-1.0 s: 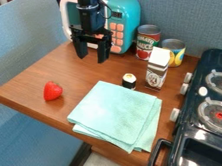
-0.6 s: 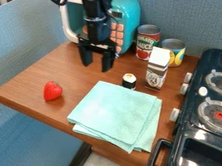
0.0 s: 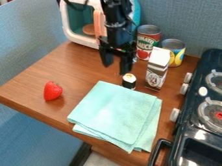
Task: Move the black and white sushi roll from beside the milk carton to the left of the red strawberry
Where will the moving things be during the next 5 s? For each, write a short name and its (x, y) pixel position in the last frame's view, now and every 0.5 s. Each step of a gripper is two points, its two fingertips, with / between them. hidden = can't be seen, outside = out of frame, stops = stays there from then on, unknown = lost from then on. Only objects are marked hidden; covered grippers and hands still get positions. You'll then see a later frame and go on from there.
black and white sushi roll: (129, 82) (129, 82) (129, 82) (129, 82) (130, 82) (106, 64) (76, 61) (62, 67) (48, 74) (37, 79) (37, 79)
black robot gripper: (109, 66)/(124, 74) (117, 71)/(131, 81) (119, 77)/(134, 87) (120, 79)/(134, 89) (122, 81)/(133, 88) (98, 63)/(108, 69) (67, 59)/(79, 64) (53, 66)/(66, 72) (40, 73)/(53, 79) (28, 76)/(43, 82) (23, 60)/(43, 66)

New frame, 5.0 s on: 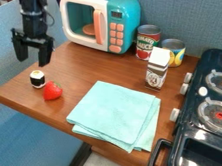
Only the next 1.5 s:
black robot gripper: (23, 60)/(43, 66) (69, 52)/(86, 57) (104, 64)/(121, 70) (108, 66)/(124, 74)

